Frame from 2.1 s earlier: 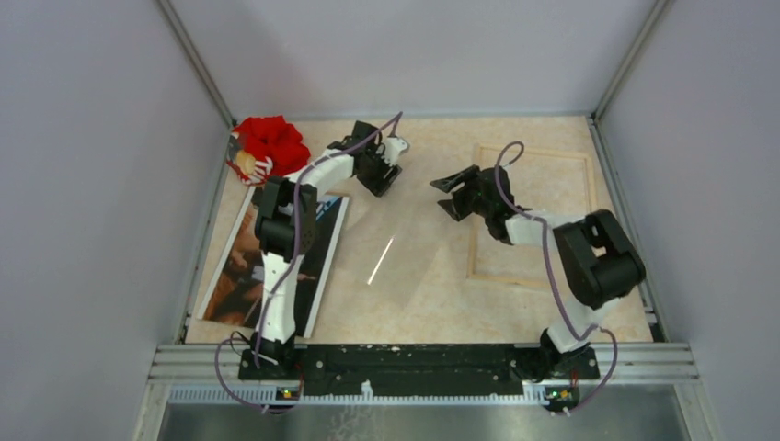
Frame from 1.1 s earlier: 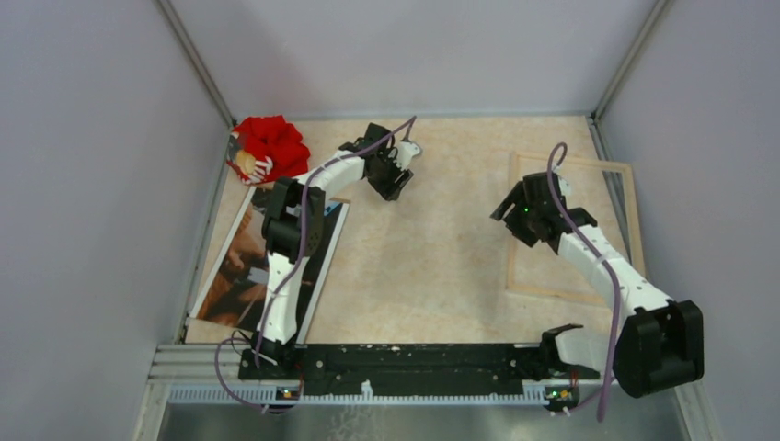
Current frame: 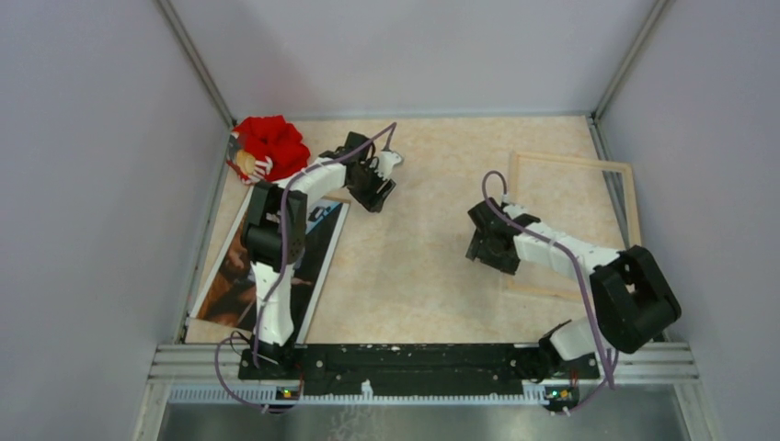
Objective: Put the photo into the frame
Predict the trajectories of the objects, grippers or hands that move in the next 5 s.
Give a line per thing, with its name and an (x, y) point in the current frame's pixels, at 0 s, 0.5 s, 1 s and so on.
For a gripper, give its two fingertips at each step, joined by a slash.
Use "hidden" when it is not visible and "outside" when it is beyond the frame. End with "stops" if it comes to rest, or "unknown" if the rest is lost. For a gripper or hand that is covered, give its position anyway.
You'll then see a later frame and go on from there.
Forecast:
robot's left gripper: (367, 199)/(380, 211) (366, 198)/(379, 211) (366, 198)/(378, 211) (364, 199)/(377, 212) (363, 200)/(376, 212) (360, 200)/(372, 211) (371, 205)/(372, 206) (374, 203)/(376, 205) (357, 209)/(359, 210) (361, 211)/(362, 212) (373, 210)/(374, 211)
robot's right gripper: (477, 259)/(501, 268) (449, 245)/(473, 253) (471, 242)/(496, 250) (480, 253)/(506, 263) (468, 244)/(492, 257) (460, 235)/(480, 251) (450, 223)/(465, 242) (466, 219)/(486, 237) (483, 228)/(507, 243) (474, 234)/(496, 249) (465, 222)/(483, 240)

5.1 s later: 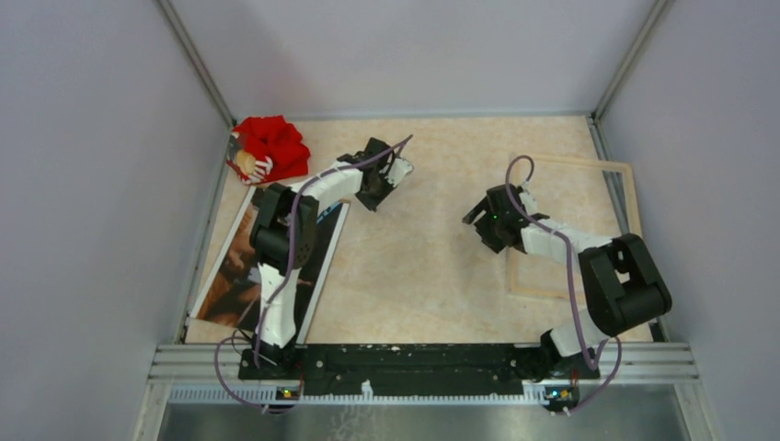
clear plastic sheet: (420, 247) (419, 247) (420, 248) (434, 253) (442, 255) (444, 256) (444, 256) (444, 256) (444, 256) (442, 256) (443, 245)
robot's left gripper: (373, 210)/(374, 211) (372, 210)/(374, 212) (373, 211)/(375, 213) (404, 213)/(405, 215) (411, 214)/(412, 216) (413, 214)/(414, 216) (415, 215)/(416, 216) (417, 215)/(417, 216) (420, 216)/(421, 217) (420, 215)/(421, 217) (353, 158)/(375, 175)
robot's right gripper: (465, 222)/(483, 240) (464, 219)/(480, 239) (455, 220)/(467, 241) (465, 217)/(477, 239) (473, 225)/(487, 246) (493, 263)/(512, 284) (455, 240)/(488, 243) (420, 314)/(443, 288) (402, 327)/(418, 303) (426, 298)/(427, 296) (424, 256)/(424, 256)

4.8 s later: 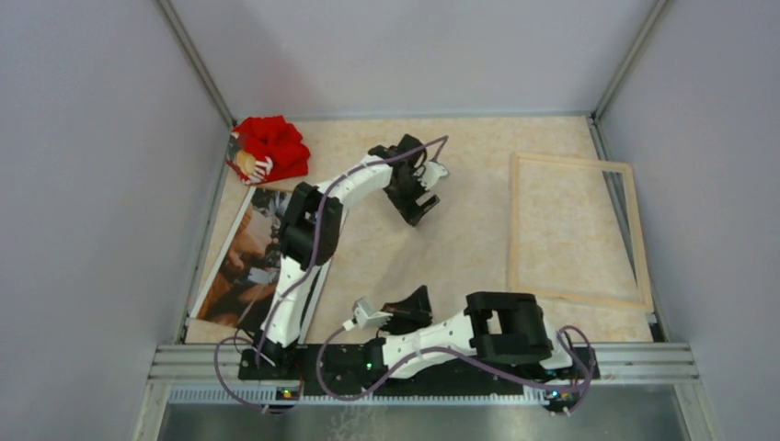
wooden picture frame: (575, 229) (575, 229) (575, 229) (575, 229) (575, 229) (522, 238) (459, 234) (442, 239) stops
clear plastic sheet: (439, 256) (451, 226) (550, 207) (587, 192) (591, 177) (579, 176) (541, 172) (486, 162) (490, 152) stops
robot's left gripper: (397, 202)/(413, 222) (307, 95)/(339, 115) (418, 200)/(434, 221) (503, 219)/(520, 240) (501, 214)/(521, 234) (464, 204)/(464, 204) (394, 210)/(394, 210) (379, 239)/(380, 239) (368, 206)/(388, 215) (401, 193)/(416, 213) (386, 200)/(398, 207)
robot's right gripper: (422, 283)/(422, 283) (487, 161)/(487, 161) (626, 150)/(627, 150) (641, 135)/(641, 136) (616, 138)/(616, 138) (607, 140)/(608, 141) (554, 125)/(554, 125) (482, 121)/(482, 121) (484, 116)/(485, 116) (499, 121)/(499, 121) (500, 121)/(500, 121)

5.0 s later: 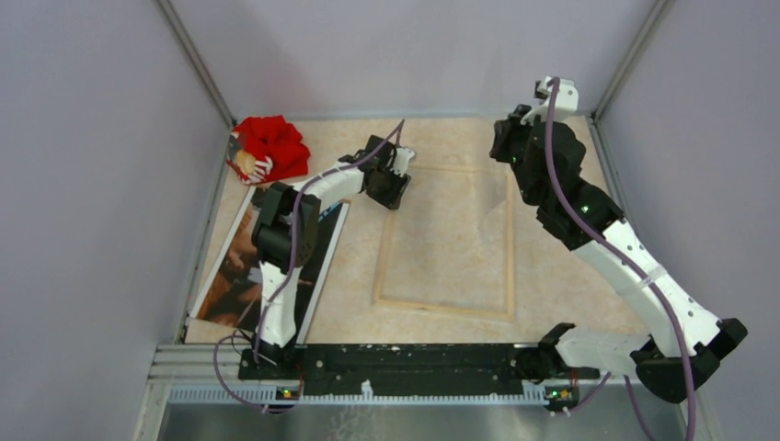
wooden picture frame: (448, 240) (419, 249) (427, 251) (440, 228) stops
clear plastic sheet: (494, 156) (486, 156) (474, 155) (471, 155) (465, 160) (426, 192) (422, 220) (421, 227) (420, 236) (416, 250) (407, 256)
robot's left gripper: (386, 200)/(398, 207) (377, 198)/(381, 199) (378, 206)/(382, 205) (374, 199)/(381, 196) (348, 160)/(374, 167) (341, 192)/(352, 231) (342, 201)/(354, 238) (343, 205)/(352, 244) (350, 231)/(350, 239) (346, 230)/(346, 230) (333, 221)/(333, 221)
robot's right gripper: (500, 121)/(500, 121) (489, 121)/(490, 121) (476, 123)/(476, 123) (475, 123)/(476, 123) (469, 119)/(470, 119) (439, 158)/(439, 158) (436, 196)/(437, 195) (434, 206)/(435, 206) (436, 213)/(436, 213) (435, 205)/(452, 178) (481, 181)/(503, 156)

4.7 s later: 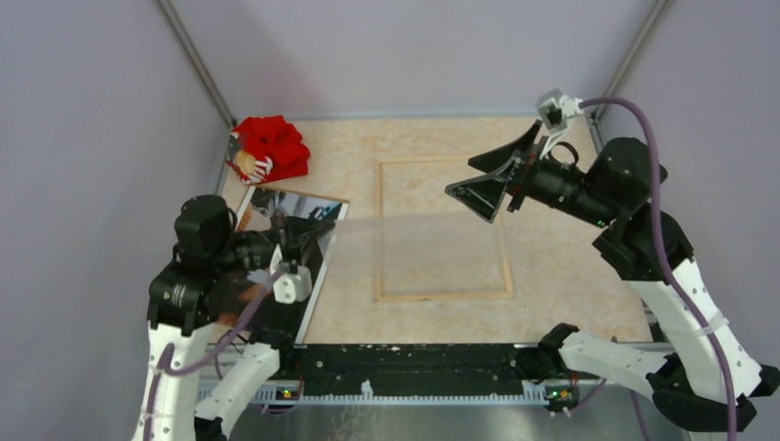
clear plastic sheet: (414, 256) (401, 256) (384, 242) (384, 250) (382, 238) (386, 238) (399, 238) (426, 233) (437, 232) stops
robot's left gripper: (335, 222)/(335, 222) (335, 228)/(335, 228) (338, 225)/(338, 225) (338, 220)/(338, 220) (338, 216)/(338, 216) (334, 225)/(334, 225) (331, 227)/(327, 240) (326, 251)/(310, 279) (317, 231)/(325, 268) (296, 212)/(326, 227) (262, 210)/(295, 212)
robot's right gripper: (447, 184)/(469, 160) (485, 183)/(509, 172) (439, 218)/(450, 243) (433, 208)/(436, 238) (415, 212)/(412, 246) (436, 175)/(423, 195) (439, 172)/(439, 172) (461, 172)/(461, 173) (447, 154)/(448, 154) (455, 137)/(455, 137) (412, 161)/(412, 161)

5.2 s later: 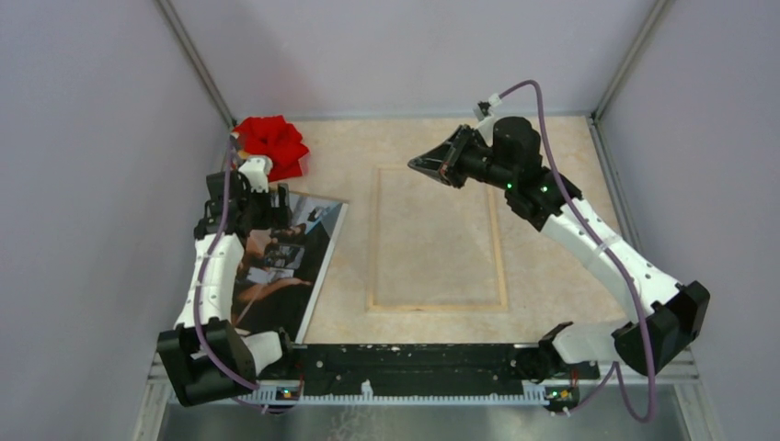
robot's left gripper: (258, 213)/(291, 214) (263, 217)/(295, 222) (272, 222)/(302, 229) (274, 224)/(304, 232) (275, 225)/(304, 233) (277, 225)/(305, 234) (279, 227)/(307, 235) (317, 234)/(341, 245) (332, 234)/(351, 243) (342, 235)/(358, 244) (353, 240)/(365, 246)
robot's right gripper: (411, 162)/(411, 162) (440, 196)/(441, 197) (460, 192)/(460, 193) (464, 192)/(464, 192) (466, 190)/(466, 190) (470, 191)/(470, 191) (465, 187)/(465, 187) (461, 177)/(461, 178) (460, 177)/(461, 177) (465, 165)/(466, 165) (460, 160)/(460, 161)

